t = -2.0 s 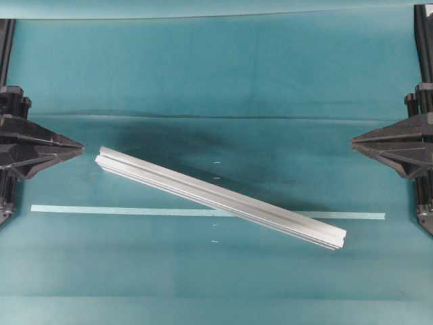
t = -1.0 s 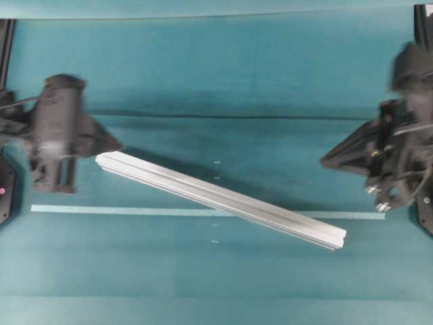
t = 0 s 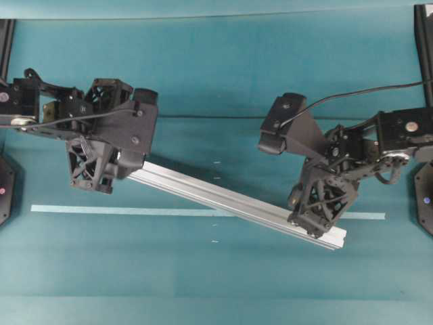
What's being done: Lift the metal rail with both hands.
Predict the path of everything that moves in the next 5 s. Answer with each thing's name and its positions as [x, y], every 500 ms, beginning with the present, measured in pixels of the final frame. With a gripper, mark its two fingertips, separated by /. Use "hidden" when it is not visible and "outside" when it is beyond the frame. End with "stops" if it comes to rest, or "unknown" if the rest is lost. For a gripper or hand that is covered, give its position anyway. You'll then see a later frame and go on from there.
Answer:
silver metal rail: [221, 198] [221, 198] [221, 198] [221, 198] [221, 198] [221, 198] [219, 198] [219, 198] [221, 196] [225, 187] [230, 177]
robot's left gripper: [160, 139]/[152, 170] [163, 137]/[151, 183] [161, 146]/[150, 189] [164, 154]/[153, 195] [165, 158]/[155, 197] [163, 159]/[154, 197] [161, 169]/[157, 186] [161, 169]/[157, 186] [158, 170]/[154, 187] [157, 157]/[153, 176] [153, 149]/[148, 169]
robot's right gripper: [286, 212]/[295, 190] [283, 236]/[296, 192] [281, 243]/[293, 201] [281, 252]/[292, 211] [284, 252]/[294, 212] [281, 251]/[291, 212] [283, 241]/[288, 222] [283, 241]/[288, 222] [285, 236]/[290, 218] [291, 226]/[296, 207] [308, 212]/[314, 192]

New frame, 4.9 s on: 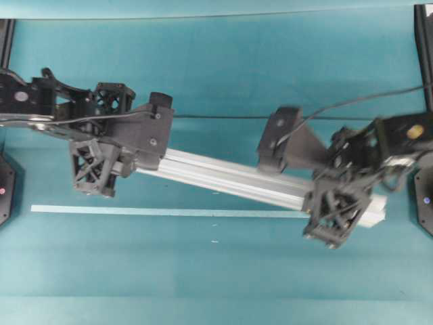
silver metal rail: [229, 179] [232, 163] [235, 145] [232, 134] [231, 130] [229, 137] [223, 157] [217, 170] [212, 180] [213, 187] [214, 192]
robot's left gripper: [154, 148]/[150, 168] [149, 140]/[144, 163] [143, 131]/[139, 154] [138, 121]/[134, 145] [134, 119]/[131, 144] [134, 129]/[131, 151] [146, 154]/[143, 172] [148, 162]/[146, 178] [146, 173]/[145, 188] [147, 178]/[146, 193] [151, 184]/[150, 199]
robot's right gripper: [304, 216]/[310, 196] [331, 197]/[336, 174] [342, 179]/[345, 154] [346, 161]/[349, 135] [346, 158]/[349, 131] [338, 160]/[341, 135] [317, 176]/[318, 155] [299, 191]/[299, 172] [290, 198]/[291, 180] [289, 205]/[289, 187] [290, 209]/[290, 192]

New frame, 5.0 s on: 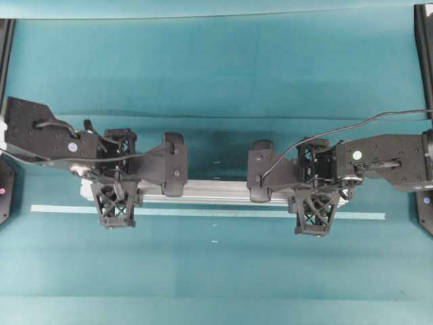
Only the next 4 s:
robot's left gripper: [151, 184]/[150, 199] [152, 187]/[152, 202] [153, 189]/[152, 204] [154, 190]/[153, 204] [154, 190]/[153, 205] [156, 190]/[155, 205] [158, 178]/[155, 219] [159, 178]/[156, 219] [142, 164]/[139, 209]
robot's right gripper: [290, 209]/[290, 192] [289, 210]/[289, 193] [288, 211]/[288, 194] [288, 211]/[288, 194] [290, 212]/[290, 196] [287, 212]/[287, 195] [284, 225]/[284, 185] [281, 221]/[282, 181] [280, 190]/[285, 147]

